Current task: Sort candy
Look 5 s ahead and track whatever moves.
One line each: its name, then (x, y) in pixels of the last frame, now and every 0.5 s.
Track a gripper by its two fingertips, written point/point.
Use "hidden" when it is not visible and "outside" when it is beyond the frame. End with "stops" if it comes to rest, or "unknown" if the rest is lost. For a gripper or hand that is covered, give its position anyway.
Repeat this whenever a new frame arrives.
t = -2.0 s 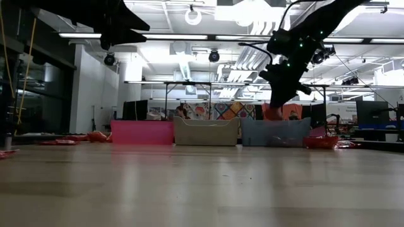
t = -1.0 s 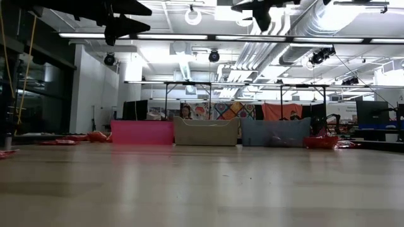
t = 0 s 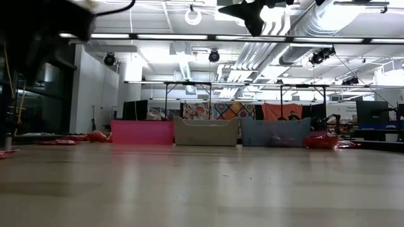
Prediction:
red candy packet: (6, 154) (6, 154) (58, 101) (111, 48) (145, 33) (176, 28) (206, 22) (240, 28) (285, 48) hidden hidden
robot's left gripper: (30, 85)/(23, 71) outside (13, 159)/(11, 160) (116, 67)/(116, 67) (178, 13)/(178, 13) (206, 15)/(206, 15) (209, 12)/(209, 12) (177, 18)/(182, 15) (145, 38)/(150, 28) (152, 19)/(156, 7) (152, 20)/(156, 8)
robot's right gripper: outside/(219, 11) (238, 18)/(234, 38) (243, 29)/(239, 48) outside/(220, 14) outside/(215, 4) (208, 3)/(214, 22) (213, 18)/(214, 20) (247, 21)/(247, 21) (289, 44)/(289, 44) (279, 103)/(281, 103) (275, 88)/(284, 92)

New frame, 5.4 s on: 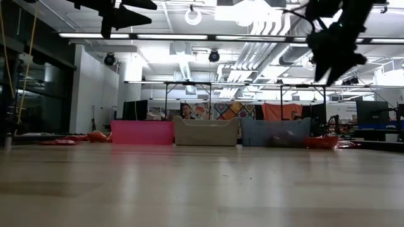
red candy packet: (321, 142) (321, 142) (324, 143) (302, 80) (280, 91) (270, 112) hidden hidden hidden hidden hidden
robot's right gripper: (317, 82)/(327, 86) (317, 131)/(331, 134) (320, 145)/(332, 146) (305, 87)/(305, 87) (282, 98)/(282, 98) (265, 103)/(274, 106) (278, 58)/(284, 70) outside/(260, 10) outside outside outside

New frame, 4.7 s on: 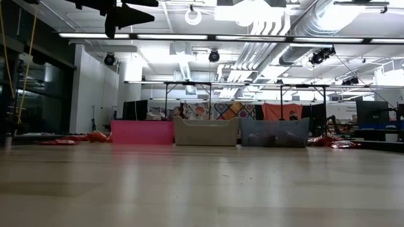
robot's left gripper: (155, 18)/(158, 6) (154, 21)/(158, 9) (154, 21)/(158, 8) (156, 14)/(158, 1) (156, 13)/(158, 0) (156, 13)/(158, 0) (155, 14)/(158, 1) (155, 13)/(158, 1) (158, 6)/outside (112, 52)/(119, 50) (68, 110)/(71, 112)
robot's right gripper: outside outside (390, 46)/(390, 47) outside outside (262, 91)/(262, 91) (259, 105)/(269, 107) (236, 19)/(240, 34) outside/(216, 5) outside/(214, 14) (214, 4)/(217, 21)

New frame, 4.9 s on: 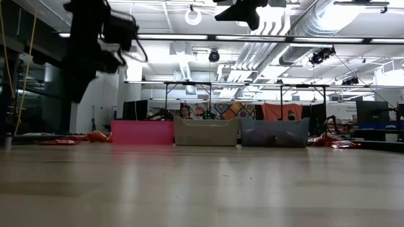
red candy packet: (58, 143) (58, 143) (92, 112) (127, 81) (159, 49) (186, 14) (227, 51) (262, 98) (261, 113) (261, 129) (261, 129)
robot's left gripper: (72, 101)/(76, 102) (61, 132)/(64, 136) (57, 143)/(60, 146) (77, 137)/(77, 137) (166, 19)/(166, 19) outside (246, 38)/(246, 38) (257, 93)/(258, 93) (250, 94)/(259, 90) (220, 26)/(225, 14) outside
robot's right gripper: (213, 3)/(216, 19) (217, 9)/(219, 25) (218, 11)/(221, 28) (219, 14)/(222, 30) outside outside outside outside outside outside outside

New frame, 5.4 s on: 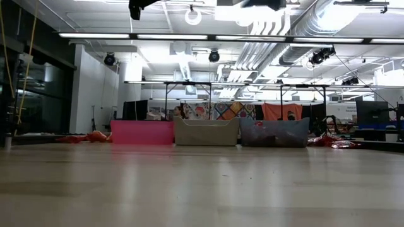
shiny red candy packet: (319, 141) (319, 141) (319, 141) (319, 141) (319, 141) (318, 141) (316, 131) (301, 101) (279, 85) (274, 100) (269, 125)
robot's left gripper: outside outside outside outside outside outside stops
robot's right gripper: outside/(236, 8) (296, 77)/(312, 78) (301, 101)/(315, 105) (314, 122)/(326, 125) (313, 133)/(324, 140) (307, 142)/(317, 148) (318, 143)/(319, 143) (302, 92)/(302, 92) (284, 94)/(284, 94) (274, 92)/(274, 92) (265, 85)/(276, 90)

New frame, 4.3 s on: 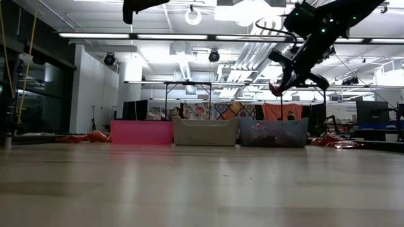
shiny red candy packet: (276, 90) (271, 115) (268, 130) stops
red candy packet: (73, 139) (73, 139) (73, 139) (73, 139) (73, 139) (74, 139) (76, 137) (104, 99) (151, 22) (191, 11) (233, 36)
robot's left gripper: outside outside outside (109, 62)/(118, 62) (79, 117)/(87, 120) (75, 133)/(83, 139) (76, 140)/(77, 141) (103, 102)/(103, 102) (150, 4)/(150, 4) outside (235, 36)/(235, 36)
robot's right gripper: (278, 92)/(278, 92) (269, 94)/(277, 97) (246, 48)/(255, 58) (235, 26)/(242, 40) (237, 31)/(245, 44) (237, 33)/(246, 45) (240, 36)/(249, 48) (239, 35)/(248, 47) (230, 16)/(236, 31) outside outside

